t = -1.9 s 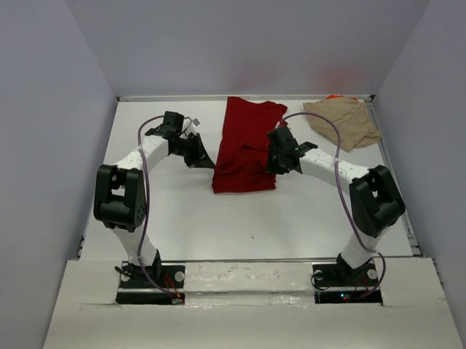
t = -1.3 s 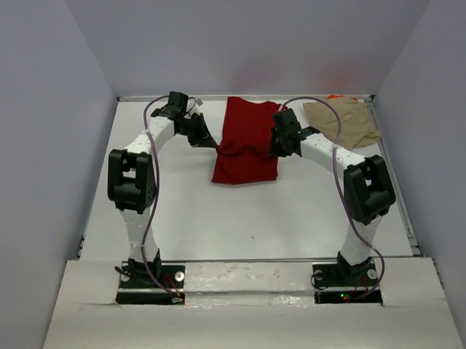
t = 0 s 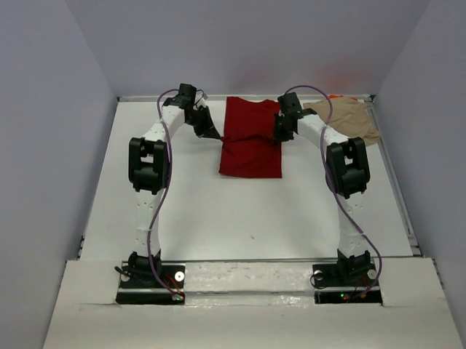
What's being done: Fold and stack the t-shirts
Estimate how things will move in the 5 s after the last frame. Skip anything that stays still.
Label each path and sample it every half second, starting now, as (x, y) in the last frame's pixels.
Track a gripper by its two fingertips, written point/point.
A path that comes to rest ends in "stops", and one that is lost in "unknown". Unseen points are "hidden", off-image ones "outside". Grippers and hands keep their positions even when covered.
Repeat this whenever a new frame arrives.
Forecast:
robot's left gripper: (220, 137)/(220, 137) (218, 134)/(218, 134) (209, 131)/(223, 126) (206, 113)/(219, 110) (231, 143)/(231, 143) (240, 146)/(240, 146) (235, 155)/(235, 155) (235, 160)/(235, 160) (231, 156)/(231, 156) (215, 146)/(215, 146) (222, 110)/(222, 110)
robot's right gripper: (277, 140)/(277, 140) (274, 140)/(282, 141) (272, 132)/(283, 132) (268, 133)/(268, 133) (259, 145)/(259, 145) (252, 148)/(252, 148) (256, 152)/(256, 152) (255, 156)/(255, 156) (258, 152)/(258, 152) (271, 157)/(271, 157) (267, 133)/(267, 133)

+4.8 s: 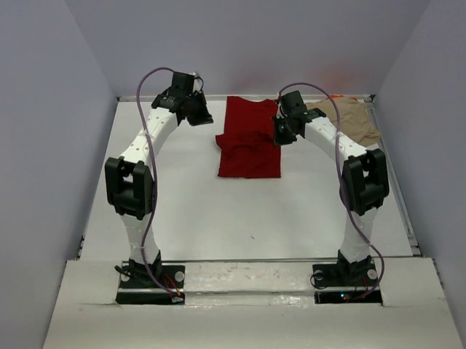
red t-shirt: (251, 139) (251, 139) (251, 139) (252, 148) (254, 166) (256, 180) (257, 188) (256, 183) stops
robot's left gripper: (213, 120)/(213, 120) (230, 136)/(230, 136) (233, 143)/(233, 143) (233, 154)/(233, 154) (227, 173)/(227, 173) (231, 190)/(231, 190) (237, 197)/(237, 197) (237, 181)/(237, 181) (252, 142)/(252, 142) (237, 155)/(237, 155) (238, 148)/(238, 148)
robot's right gripper: (273, 145)/(273, 145) (261, 142)/(261, 142) (261, 143)/(261, 143) (263, 154)/(263, 154) (267, 171)/(267, 171) (268, 193)/(268, 193) (267, 196)/(267, 196) (267, 183)/(272, 183) (264, 157)/(264, 157) (268, 152)/(268, 152) (265, 147)/(265, 147)

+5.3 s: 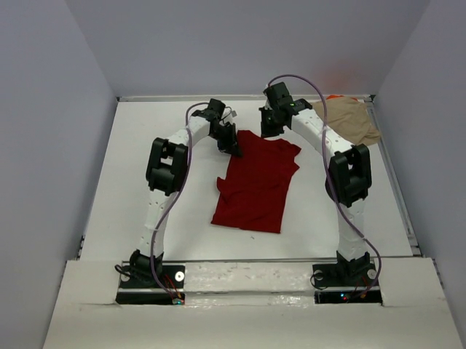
red t-shirt: (256, 183) (252, 182) (246, 180) (242, 179) (241, 179) (241, 179) (241, 179) (242, 184) (244, 190) stops
robot's left gripper: (242, 155)/(242, 155) (240, 158)/(240, 158) (225, 157)/(225, 157) (212, 149)/(213, 149) (220, 149)/(220, 149) (228, 150)/(228, 150) (231, 158)/(231, 158) (234, 161)/(234, 161) (236, 170)/(236, 170) (226, 155)/(229, 154) (212, 160)/(218, 158)
robot's right gripper: (262, 136)/(262, 136) (263, 133)/(263, 133) (265, 133)/(265, 133) (265, 151)/(276, 150) (272, 158)/(272, 158) (257, 156)/(257, 156) (256, 153)/(256, 153) (257, 161)/(257, 161) (264, 174)/(264, 174) (265, 162)/(272, 161) (274, 163)/(283, 162)

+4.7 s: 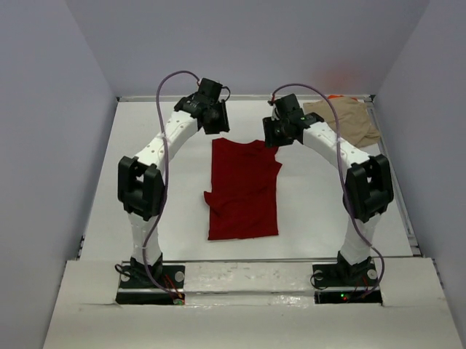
robot's left gripper: (220, 132)/(228, 131) (208, 202)/(213, 200) (213, 221)/(217, 219) (204, 233)/(208, 231) (205, 232)/(210, 229) (209, 227)/(216, 222) (210, 229)/(217, 224) (210, 232)/(217, 226) (217, 229)/(217, 229) (218, 229)/(218, 229) (219, 225)/(219, 225)
robot's right gripper: (266, 146)/(275, 144) (275, 192)/(284, 191) (277, 218)/(285, 219) (276, 222)/(284, 224) (270, 223)/(278, 224) (269, 222)/(278, 223) (268, 216)/(276, 217) (267, 207)/(275, 208) (268, 207)/(277, 209) (273, 218)/(283, 220) (270, 226)/(279, 228)

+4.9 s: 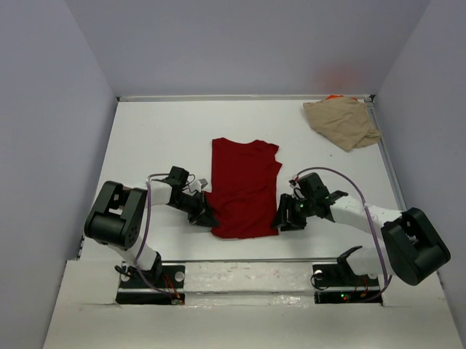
red t-shirt: (244, 189) (244, 186) (245, 183) (245, 174) (247, 147) (250, 135) stops
robot's left gripper: (219, 225)/(219, 225) (220, 225)/(220, 225) (218, 227)/(218, 227) (215, 199)/(215, 199) (222, 124)/(222, 124) (236, 133)/(236, 133) (236, 133)/(237, 132) (228, 118)/(239, 115) (224, 122)/(234, 119) (230, 126)/(230, 126) (237, 125)/(237, 125)
robot's right gripper: (271, 226)/(280, 229) (271, 227)/(271, 227) (270, 223)/(270, 223) (266, 198)/(266, 198) (271, 148)/(271, 148) (280, 139)/(280, 139) (265, 129)/(284, 130) (271, 132)/(288, 132) (276, 125)/(276, 125) (267, 131)/(267, 131) (264, 141)/(264, 141)

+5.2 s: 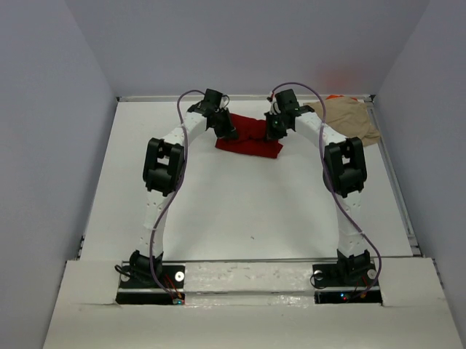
red t-shirt: (249, 135) (250, 140) (252, 145) (250, 167) (249, 181) stops
robot's left gripper: (238, 137)/(238, 137) (236, 143)/(236, 143) (240, 158)/(240, 158) (251, 189)/(251, 189) (240, 189)/(240, 189) (239, 161)/(239, 161) (235, 176)/(235, 176) (236, 182)/(236, 182) (237, 184)/(237, 184) (238, 189)/(238, 189) (229, 200)/(239, 198)
robot's right gripper: (264, 140)/(264, 140) (264, 140)/(264, 140) (264, 154)/(264, 154) (265, 180)/(265, 180) (274, 184)/(274, 184) (263, 167)/(285, 164) (276, 167)/(291, 166) (272, 169)/(283, 169) (271, 171)/(279, 171) (275, 170)/(275, 170) (274, 170)/(274, 170)

